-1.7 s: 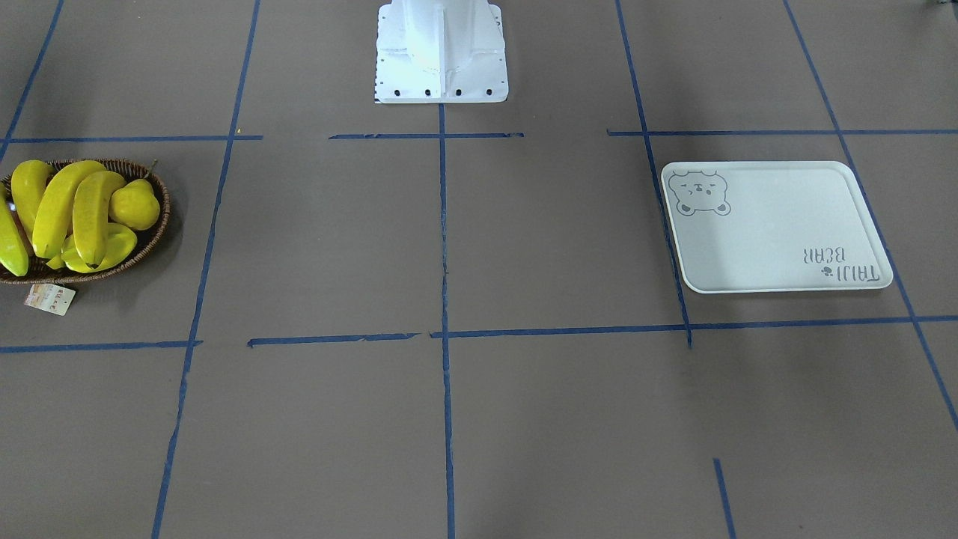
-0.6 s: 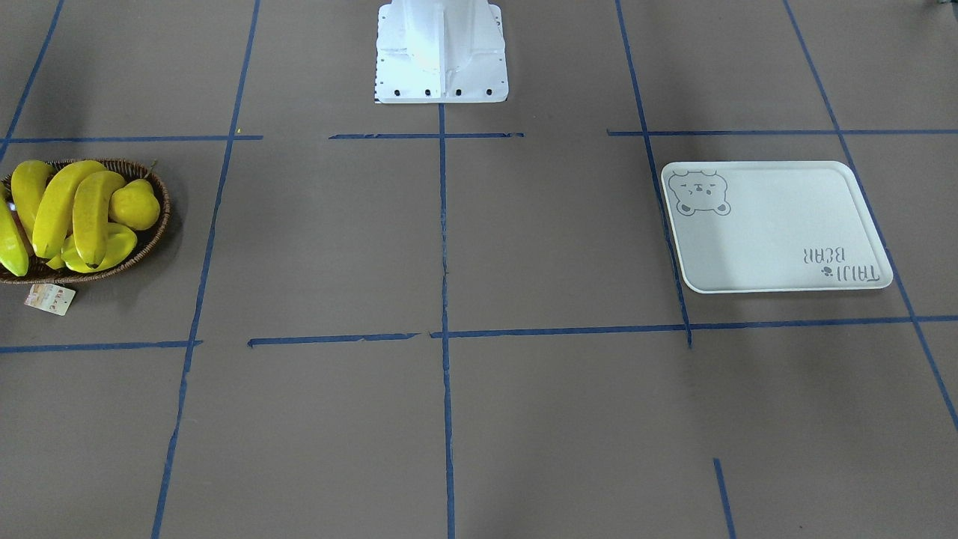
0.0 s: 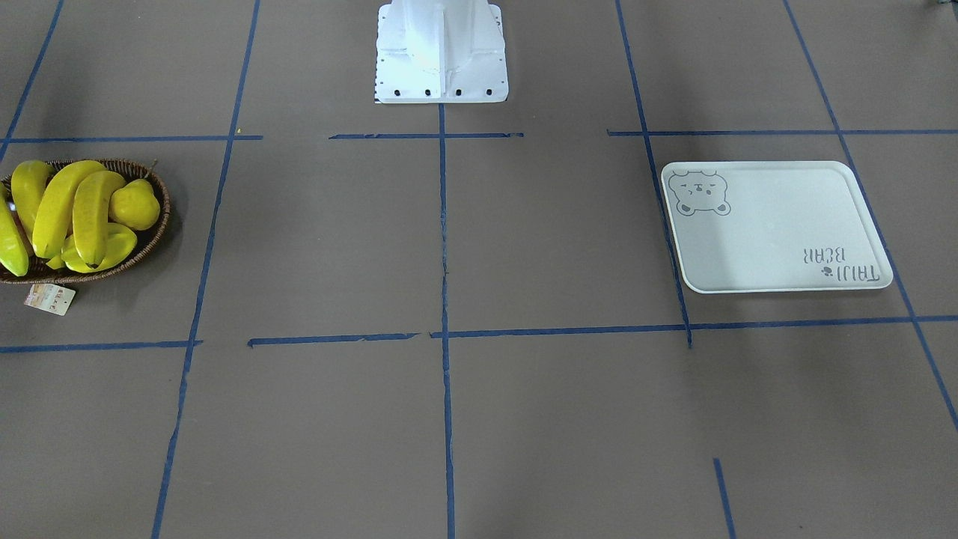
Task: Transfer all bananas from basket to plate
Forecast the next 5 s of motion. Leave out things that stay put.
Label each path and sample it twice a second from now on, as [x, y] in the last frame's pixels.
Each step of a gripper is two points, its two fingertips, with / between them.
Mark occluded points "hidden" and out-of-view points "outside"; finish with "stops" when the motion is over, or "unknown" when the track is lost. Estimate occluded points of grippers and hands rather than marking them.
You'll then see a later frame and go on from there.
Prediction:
yellow banana: [6, 235] [6, 235] [6, 235] [8, 237] [11, 239] [12, 232] [13, 226] [54, 220] [179, 213] [283, 203] [355, 186]
robot's left gripper: outside outside outside outside outside outside outside/[957, 160] outside/[918, 179] [881, 197]/[824, 175] [729, 180]/[682, 159] [624, 160]/[576, 138]
robot's right gripper: outside [5, 189]/outside [13, 195]/outside [9, 201]/outside [2, 205]/outside outside outside [79, 181]/[57, 192] [196, 183]/[176, 194] [307, 172]/[289, 183] [388, 152]/[371, 165]

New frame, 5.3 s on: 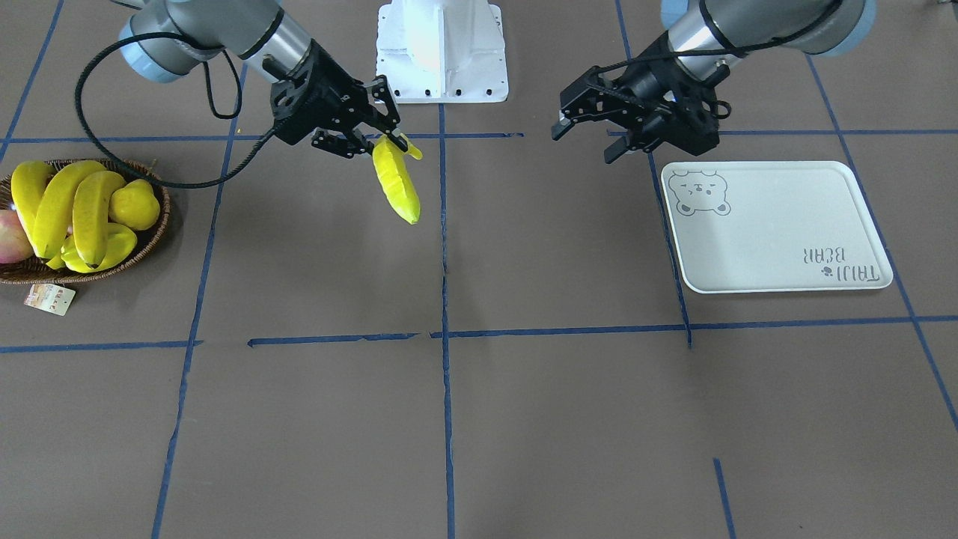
yellow banana: [395, 177] [458, 158] [469, 155] [474, 154] [478, 153] [481, 154] [494, 159] [557, 178] [621, 198] [692, 211] [776, 214]
robot's left gripper: [578, 155]/[530, 133] [528, 162]/[480, 142] [501, 165]/[456, 148] [488, 166]/[453, 154] [481, 164]/[451, 153] [476, 166]/[460, 160] [482, 169]/[465, 164] [531, 191]/[516, 189] [648, 225]/[634, 230] [765, 224]/[752, 232] [853, 235]/[840, 243]
robot's right gripper: [431, 147]/[414, 160] [475, 131]/[457, 144] [487, 124]/[470, 137] [488, 123]/[471, 136] [490, 121]/[472, 134] [491, 120]/[471, 135] [496, 104]/[452, 138] [454, 101]/[410, 135] [388, 135]/[340, 160] [332, 169]/[279, 185] [239, 188]/[182, 204]

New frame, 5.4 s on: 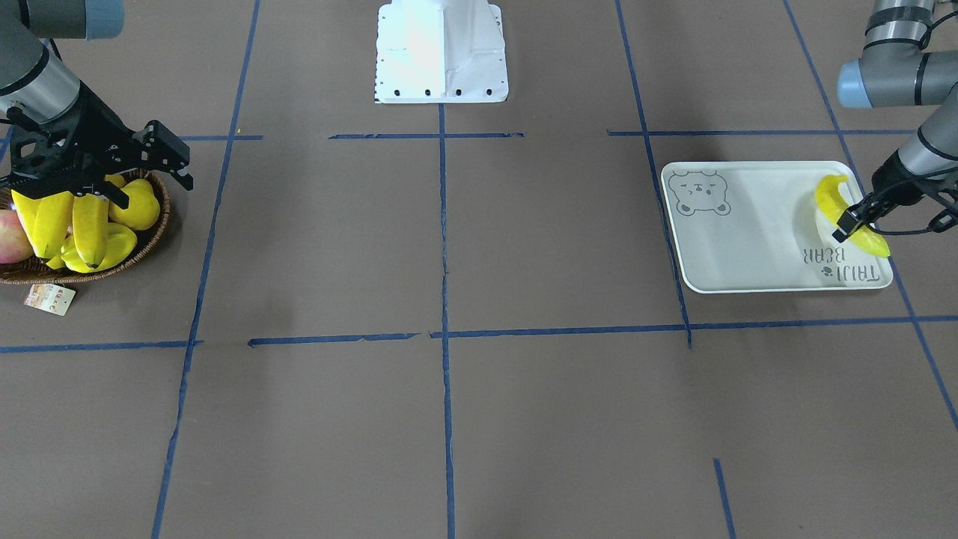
robot's left gripper: [848, 232]/[835, 238] [863, 227]/[851, 233] [893, 217]/[864, 226] [902, 209]/[867, 211] stops
robot's right gripper: [190, 187]/[131, 204] [186, 184]/[127, 202] [176, 185]/[116, 201] [125, 187]/[62, 196] [123, 185]/[65, 193] [125, 190]/[74, 198] [121, 194]/[71, 204] [119, 198]/[73, 207] [115, 202]/[81, 208] [113, 203]/[85, 208] [108, 195]/[80, 201]

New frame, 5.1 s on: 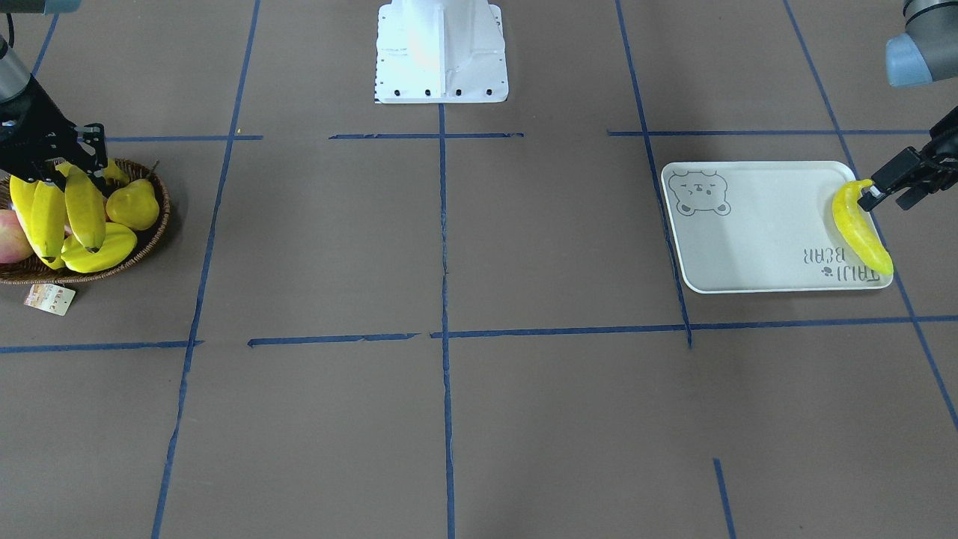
yellow banana: [87, 204] [118, 197] [196, 192] [281, 187] [366, 179] [452, 166] [457, 163] [462, 159] [467, 157] [473, 159] [494, 168]
robot's left gripper: [898, 206]/[862, 208] [884, 207]/[850, 203] [810, 220]/[778, 208] [703, 216]/[672, 203] [586, 207]/[552, 193] [516, 192]/[480, 179] [477, 176]/[440, 161] [465, 174]/[435, 162] [461, 175]/[446, 170] [469, 182]/[455, 177] [524, 208]/[511, 206]
robot's right gripper: [104, 188]/[76, 194] [133, 178]/[106, 186] [234, 178]/[210, 186] [340, 170]/[318, 179] [417, 153]/[396, 163] [465, 151]/[443, 161] [474, 144]/[452, 155] [477, 138]/[455, 149] [479, 134]/[455, 147] [487, 119]/[437, 147] [439, 136]/[388, 161]

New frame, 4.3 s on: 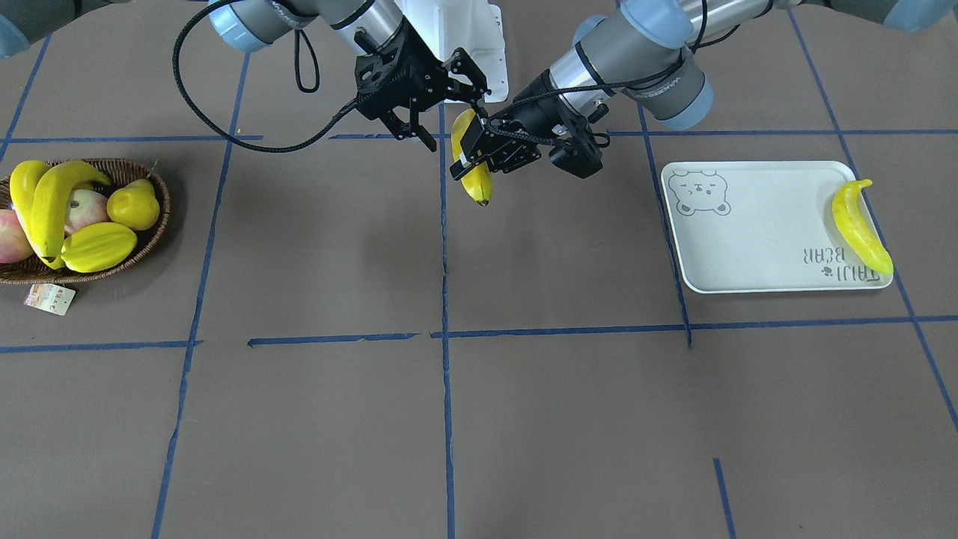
yellow banana: [470, 157] [478, 161] [533, 182] [644, 168] [721, 180] [782, 205] [843, 231] [848, 236] [845, 239] stops
robot's left gripper: [466, 179]/[452, 175] [496, 196]/[483, 193] [581, 209]/[566, 212] [681, 191]/[666, 200] [788, 191]/[772, 201] [840, 223]/[826, 232] [863, 253]/[853, 263] [862, 253]/[845, 268] [858, 230]/[831, 252] [807, 195]/[773, 214] [782, 193]/[745, 209]
robot's right gripper: [487, 123]/[440, 148] [468, 123]/[418, 150] [386, 161]/[335, 182] [291, 191]/[239, 210] [223, 184]/[161, 203] [184, 173]/[120, 192] [180, 173]/[116, 192] [180, 173]/[116, 192] [167, 174]/[101, 191] [126, 163]/[59, 174] [98, 170]/[37, 180]

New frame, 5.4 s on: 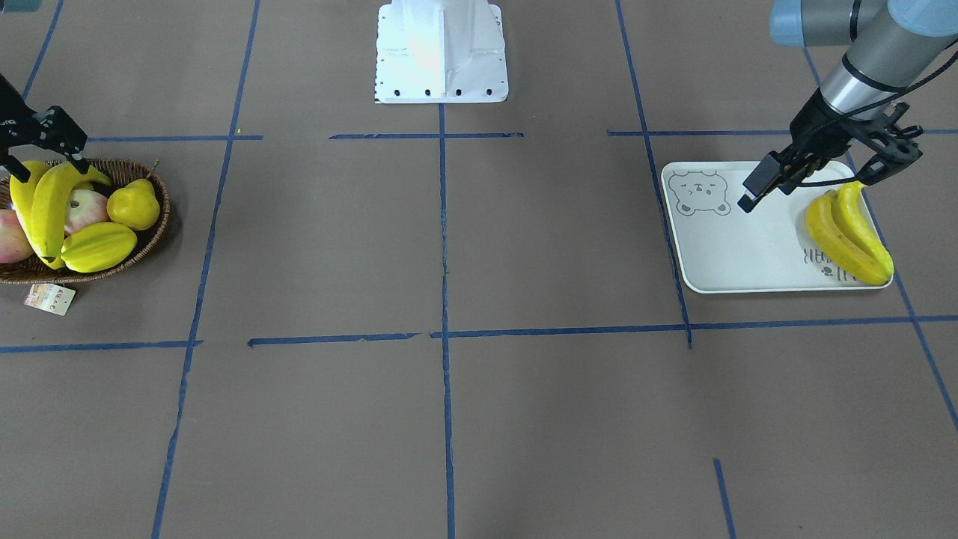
robot's right gripper: [86, 171]/[31, 179] [92, 174]/[42, 180] [93, 174]/[43, 181] [89, 172]/[39, 178] [87, 175]/[37, 181] [93, 178]/[46, 183] [95, 180]/[53, 184] [100, 180]/[62, 184] [99, 182]/[72, 185] [96, 180]/[74, 182] [93, 161]/[70, 165]

